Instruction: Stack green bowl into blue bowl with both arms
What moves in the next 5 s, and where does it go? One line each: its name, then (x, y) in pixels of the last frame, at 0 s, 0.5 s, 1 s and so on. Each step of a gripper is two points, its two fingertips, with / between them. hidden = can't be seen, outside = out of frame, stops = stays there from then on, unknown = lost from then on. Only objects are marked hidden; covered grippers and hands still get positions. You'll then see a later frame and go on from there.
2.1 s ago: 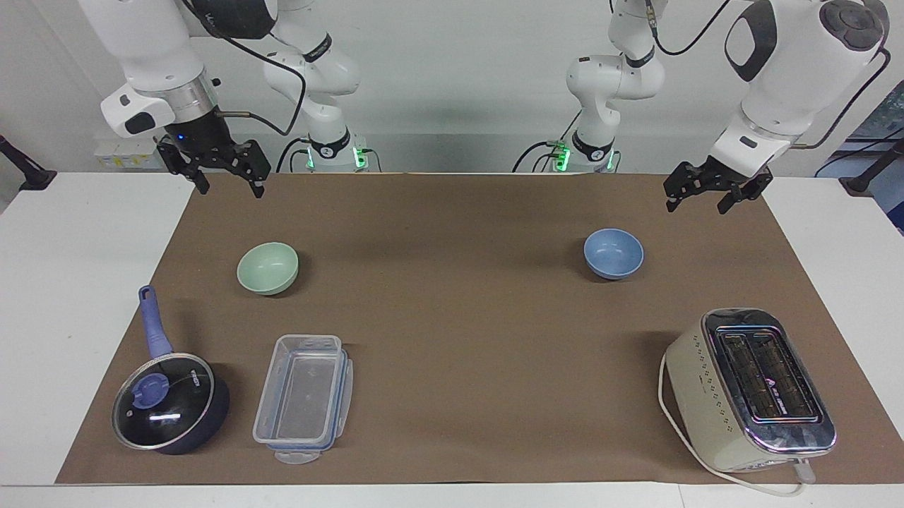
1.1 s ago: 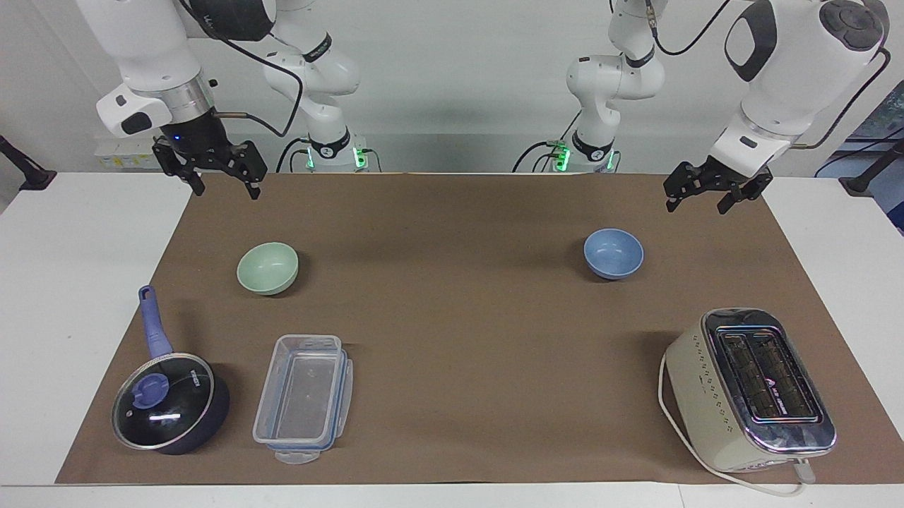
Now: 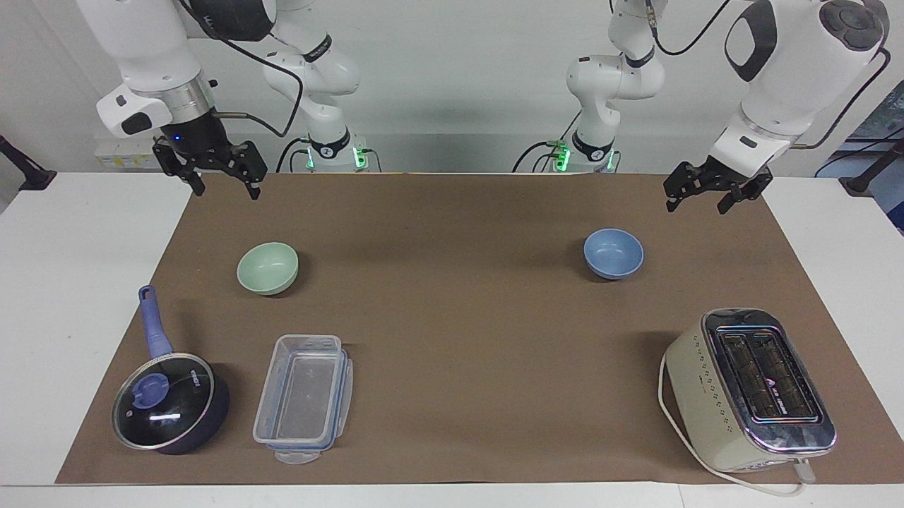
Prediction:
blue bowl: (613, 254) (613, 254) (613, 254) (613, 254) (613, 254) (613, 254) (611, 254) (603, 253) (599, 251) (583, 247) (521, 241)
robot's left gripper: (673, 208)/(721, 209) (673, 208)/(721, 209) (673, 207)/(721, 208) (682, 184)/(731, 185) (662, 219)/(705, 219) (628, 240)/(666, 241) (609, 254)/(642, 255) (616, 261)/(624, 262) (629, 256)/(632, 257) (608, 251)/(611, 251) (539, 248)/(542, 249)
robot's right gripper: (202, 192)/(254, 195) (202, 192)/(254, 195) (202, 192)/(254, 195) (202, 192)/(254, 195) (202, 192)/(254, 195) (202, 192)/(254, 195) (203, 192)/(254, 195) (201, 192)/(253, 195) (188, 190)/(239, 195) (169, 186)/(218, 194) (175, 187)/(224, 194)

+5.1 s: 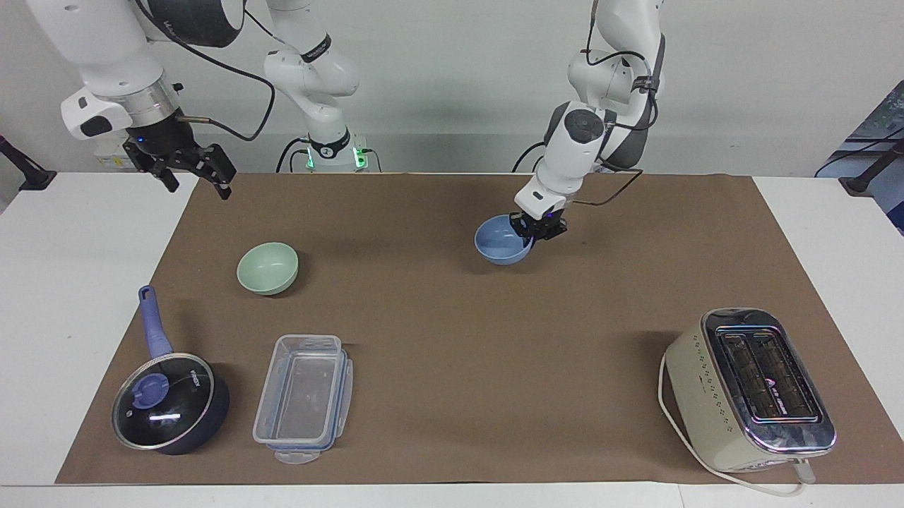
blue bowl: (504, 240) (472, 241) (481, 245) stops
green bowl: (267, 268) (267, 268) (267, 268) (267, 268) (267, 268) (267, 268) (267, 268) (266, 267) (261, 263) (284, 254) (338, 237)
robot's left gripper: (525, 248)/(529, 248) (492, 248)/(498, 249) (522, 265)/(555, 263) (587, 271)/(625, 269) (666, 249)/(711, 249) (685, 213)/(735, 214) stops
robot's right gripper: (176, 188)/(225, 195) (180, 187)/(228, 194) (181, 187)/(230, 194) (179, 194)/(228, 201) (184, 196)/(232, 203) (201, 244)/(243, 249) (205, 258)/(244, 260) (213, 265)/(250, 266) (229, 268)/(244, 267) (259, 261)/(261, 260) (301, 244)/(304, 243)

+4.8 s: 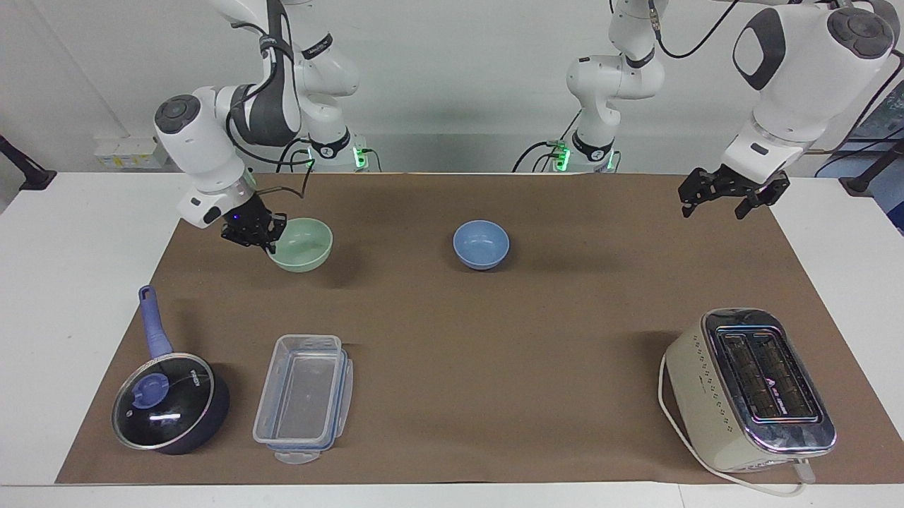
green bowl: (299, 246) (385, 227) (450, 211) (476, 225) (481, 230) (486, 237) stops
robot's right gripper: (271, 251)/(273, 251) (353, 232)/(356, 232) (420, 217)/(422, 216) (447, 231)/(449, 231) (455, 236)/(457, 235) (459, 244)/(461, 244) (457, 243)/(459, 243) (457, 242)/(459, 241) (445, 241)/(469, 238) (394, 243)/(433, 241) (305, 241)/(348, 243)

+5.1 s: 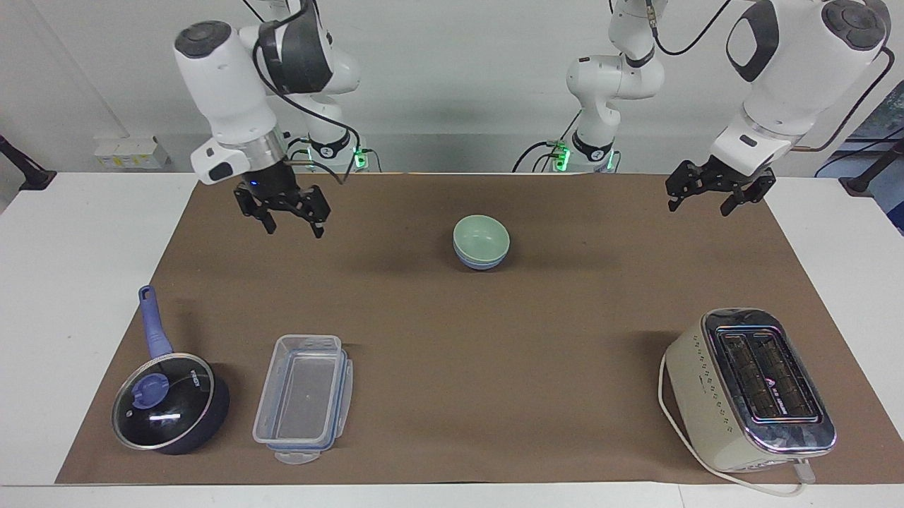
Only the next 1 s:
robot's right gripper: (276, 231)/(320, 235) (214, 185)/(263, 192) (214, 183)/(263, 190)

